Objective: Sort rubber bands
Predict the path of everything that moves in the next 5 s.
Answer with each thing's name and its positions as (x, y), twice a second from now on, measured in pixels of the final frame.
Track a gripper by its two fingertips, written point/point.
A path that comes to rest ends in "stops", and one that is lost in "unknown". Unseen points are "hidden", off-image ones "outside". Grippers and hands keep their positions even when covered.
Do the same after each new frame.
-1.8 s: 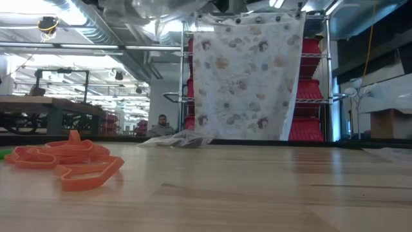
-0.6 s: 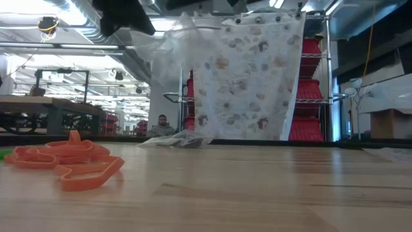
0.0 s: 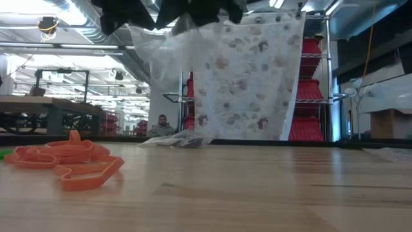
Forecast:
clear plastic zip bag: (175, 50) (172, 52) (169, 50) (162, 49) (159, 48) (151, 34) (143, 19) (138, 8) (138, 6) (132, 18) (145, 28)
robot's left gripper: (153, 27)/(153, 27) (152, 23)/(152, 23) (155, 15)/(155, 15) (154, 15)/(154, 15) (154, 14)/(154, 10) outside outside outside outside (152, 9)/(152, 9) outside
robot's right gripper: (160, 29)/(173, 34) (163, 39)/(177, 42) (161, 38)/(172, 41) (164, 39)/(164, 39) (163, 35)/(163, 36) outside outside outside outside outside outside

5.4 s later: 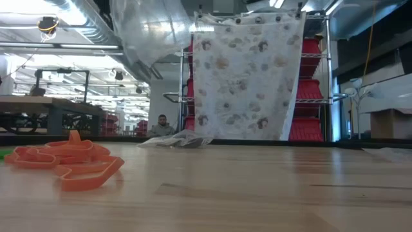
clear plastic zip bag: (150, 29) (153, 31) (154, 32) (155, 33) (135, 31) (115, 29) (103, 29) (104, 30) (104, 32) (105, 30) (107, 27)
robot's left gripper: outside outside outside outside outside (166, 13)/(166, 13) (173, 26)/(173, 26) outside (142, 4)/outside outside outside
robot's right gripper: outside outside outside outside outside outside outside outside (156, 7)/(156, 7) stops

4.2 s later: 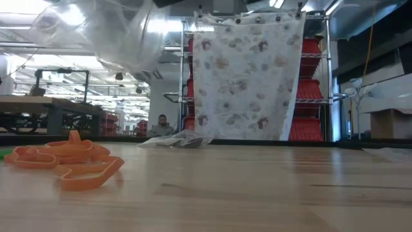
clear plastic zip bag: (104, 32) (106, 29) (108, 26) (109, 24) hidden hidden hidden hidden hidden hidden hidden
robot's left gripper: (145, 7)/outside outside (154, 0)/outside (180, 31)/(180, 31) outside outside outside outside outside stops
robot's right gripper: (157, 5)/(157, 5) (157, 7)/(157, 7) (154, 4)/(154, 4) outside outside outside outside outside outside outside outside

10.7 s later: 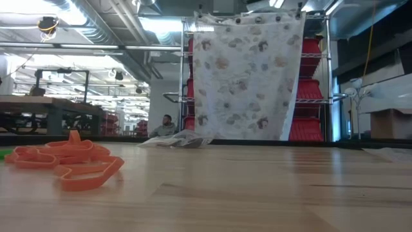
clear plastic zip bag: hidden hidden hidden (160, 82) (156, 107) (153, 125) (152, 128) (152, 129) (151, 129) (155, 125) (160, 120)
robot's left gripper: outside outside outside (195, 89)/(195, 89) (195, 120)/(198, 113) (166, 80)/(167, 68) (165, 93)/(166, 88) (167, 117)/(167, 114) (167, 121)/(167, 119) (172, 120)/(171, 117) (162, 99)/(162, 96)
robot's right gripper: outside outside outside (255, 56)/(258, 61) (255, 75)/(258, 79) (226, 63)/(229, 70) (214, 85)/(219, 90) (199, 92)/(203, 96) (171, 98)/(175, 101) (168, 116)/(173, 116) (179, 150)/(184, 148)

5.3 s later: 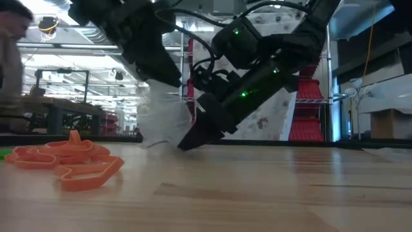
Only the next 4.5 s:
clear plastic zip bag: (164, 117) (154, 135) (143, 134) (137, 136) (132, 139) (141, 139) (152, 134) (159, 128) stops
robot's left gripper: (179, 85)/(178, 78) (125, 141)/(122, 141) (157, 74)/(155, 66) (134, 143)/(133, 147) (139, 137)/(138, 139) (154, 132)/(154, 132) (157, 131)/(157, 130) (162, 97)/(163, 96) (157, 125)/(159, 126) (164, 92)/(166, 89)
robot's right gripper: (179, 149)/(184, 148) (179, 152)/(183, 150) (178, 152)/(183, 150) (178, 151)/(183, 150) (175, 133)/(180, 133) (168, 127)/(175, 128) (192, 145)/(200, 145) stops

